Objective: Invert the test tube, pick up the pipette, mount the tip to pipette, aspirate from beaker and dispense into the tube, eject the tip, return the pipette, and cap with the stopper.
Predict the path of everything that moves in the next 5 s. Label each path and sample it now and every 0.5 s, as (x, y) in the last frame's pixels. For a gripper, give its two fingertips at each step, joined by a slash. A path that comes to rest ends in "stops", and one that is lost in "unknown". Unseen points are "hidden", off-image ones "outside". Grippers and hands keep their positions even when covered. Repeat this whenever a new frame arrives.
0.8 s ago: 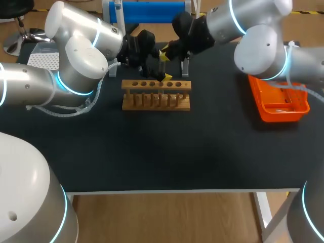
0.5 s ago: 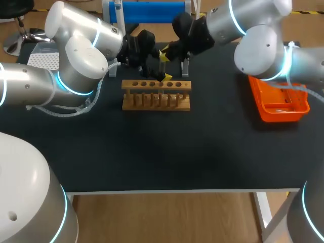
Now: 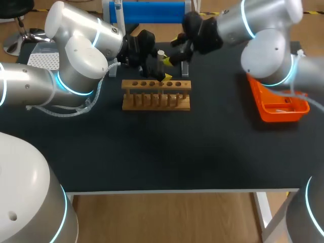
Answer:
robot's right gripper: (163, 62)/(169, 46) (175, 61)/(178, 43) (173, 56)/(173, 49) (166, 49)/(166, 49) (161, 50)/(161, 49) (158, 49)/(158, 49) (157, 52)/(157, 52) (158, 46)/(158, 46) (170, 41)/(170, 38) (188, 55)/(191, 39) (189, 58)/(194, 39)

